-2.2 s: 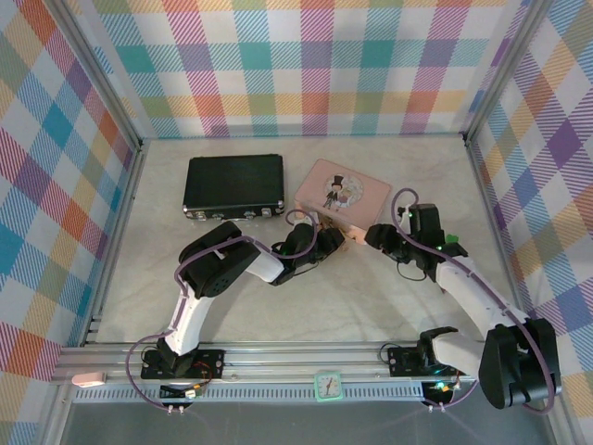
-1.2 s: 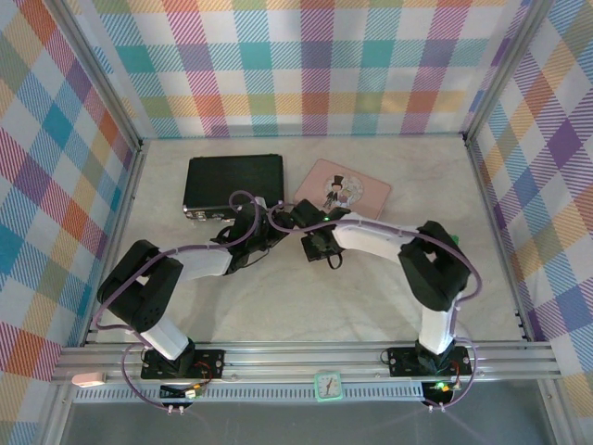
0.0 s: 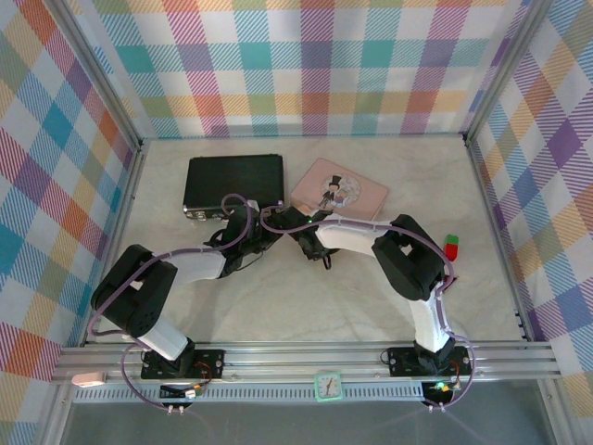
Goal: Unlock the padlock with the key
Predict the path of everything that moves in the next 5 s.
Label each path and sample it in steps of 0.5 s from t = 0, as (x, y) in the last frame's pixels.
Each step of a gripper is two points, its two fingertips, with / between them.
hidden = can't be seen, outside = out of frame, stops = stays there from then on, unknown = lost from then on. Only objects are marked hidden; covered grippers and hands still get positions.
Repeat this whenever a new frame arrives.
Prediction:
brass padlock: hidden hidden hidden (331, 237) (331, 235) (328, 232) (326, 231) (325, 230) (324, 227) (322, 225) (322, 222)
robot's left gripper: (278, 231)/(286, 223) (280, 228)/(288, 221) (282, 190)/(291, 184) (294, 193)/(302, 188) (299, 193)/(307, 188) (289, 200)/(300, 192) (318, 227)/(327, 220) (322, 220)/(324, 218) stops
robot's right gripper: (322, 248)/(330, 245) (324, 248)/(324, 248) (333, 248)/(333, 248) (333, 244)/(333, 244) (336, 244)/(336, 244) (331, 236)/(331, 236) (329, 235)/(329, 234) (327, 235)/(327, 235) (333, 217)/(351, 214) (351, 216)/(374, 225) (359, 211)/(371, 222)

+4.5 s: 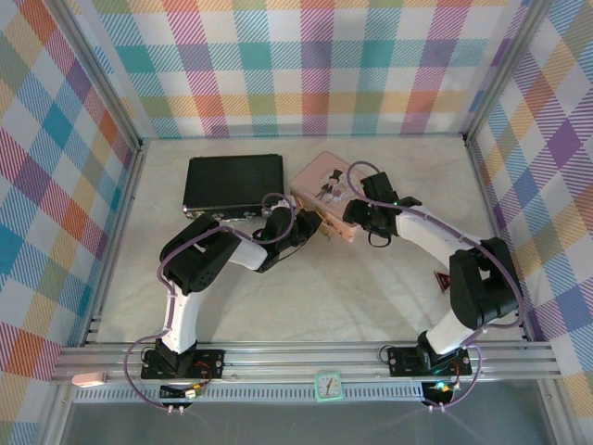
pink tin box: (336, 195) (336, 194) (336, 193) (328, 189) (326, 187) (324, 187) (324, 188) (335, 192) (356, 196) stops
brass padlock: (322, 225) (322, 222) (322, 219) (320, 214) (320, 214) (319, 214) (319, 215) (323, 217) (340, 221) (337, 225) (335, 229)
small key: (328, 236) (331, 234) (333, 232) (332, 227) (331, 227) (331, 228) (331, 229) (334, 229) (347, 236) (339, 244) (338, 246)
robot's left gripper: (321, 217)/(321, 217) (321, 216)/(321, 216) (323, 214)/(323, 214) (318, 210)/(318, 210) (319, 211)/(319, 211) (319, 211)/(319, 211) (316, 212)/(317, 212) (319, 211)/(319, 211) (346, 218)/(346, 218) (334, 226)/(338, 222) (334, 225)/(334, 225)
robot's right gripper: (351, 216)/(373, 225) (359, 211)/(372, 222) (366, 216)/(374, 226) (370, 227)/(382, 241) (355, 192)/(374, 207) (350, 193)/(368, 208) (355, 197)/(366, 208) (363, 203)/(374, 215) (384, 216)/(399, 229) (389, 210)/(410, 225) (382, 206)/(401, 220)

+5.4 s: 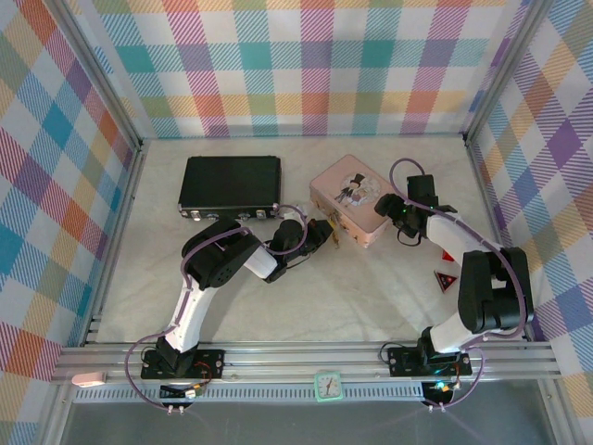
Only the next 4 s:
brass padlock: (334, 227) (326, 217) (325, 212) (315, 233) (307, 261) (317, 267) stops
small key: (337, 244) (333, 227) (332, 223) (319, 245) (306, 273) (320, 281) stops
robot's left gripper: (332, 224)/(332, 224) (324, 212)/(324, 212) (321, 207)/(321, 207) (316, 224)/(316, 224) (306, 259)/(307, 259) (292, 248)/(316, 249) (223, 202)/(258, 197) (165, 225)/(197, 215) (176, 231)/(207, 224)
robot's right gripper: (382, 209)/(401, 222) (381, 207)/(398, 222) (380, 205)/(397, 221) (382, 194)/(407, 208) (391, 218)/(419, 232) (400, 223)/(431, 234) (395, 215)/(427, 219) stops

